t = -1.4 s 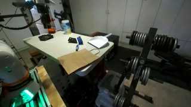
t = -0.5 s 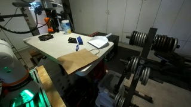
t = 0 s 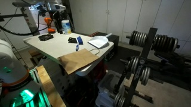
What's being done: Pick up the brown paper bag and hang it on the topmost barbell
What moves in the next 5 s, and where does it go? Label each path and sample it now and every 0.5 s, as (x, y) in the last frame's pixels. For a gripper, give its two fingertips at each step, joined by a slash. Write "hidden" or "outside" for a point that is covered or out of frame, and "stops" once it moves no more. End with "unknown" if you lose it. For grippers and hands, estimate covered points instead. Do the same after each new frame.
brown paper bag: (78, 59) (78, 59) (78, 59) (78, 59) (78, 59) (78, 59) (78, 59) (78, 59) (79, 57) (83, 51) (87, 44)
gripper: (62, 34)/(59, 33) (78, 37)/(75, 35) (86, 43)/(83, 40) (90, 47)/(86, 44) (92, 50)/(88, 47) (92, 51)/(90, 49) (91, 51)/(91, 50) (91, 49)/(91, 49) (91, 44)/(91, 44) (93, 33)/(93, 33) (93, 22)/(93, 22)

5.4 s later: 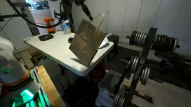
brown paper bag: (87, 41) (95, 38) (102, 34) (110, 36) (113, 39) (114, 41) (115, 42) (115, 44) (117, 44) stops
gripper: (92, 20)/(92, 20) (97, 12)/(97, 12) (107, 6)/(107, 6) (114, 12)/(114, 12) (118, 16)/(118, 16) (121, 20)/(121, 20) (123, 24)/(123, 24) (122, 28)/(122, 28) (123, 29)/(123, 29) (122, 30)/(122, 30) (123, 32)/(123, 32)

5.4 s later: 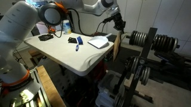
brown paper bag: (117, 45) (119, 45) (121, 46) (123, 49) (126, 55) (124, 56) stops
gripper: (123, 34)/(123, 34) (126, 34)/(126, 34) (127, 35)/(127, 35) (128, 36)/(129, 35) (128, 35)/(130, 34) (126, 32)/(132, 27) (118, 27)/(125, 22) (117, 25)/(122, 22) (117, 23)/(120, 22) (115, 17)/(115, 20) (109, 15)/(108, 19)

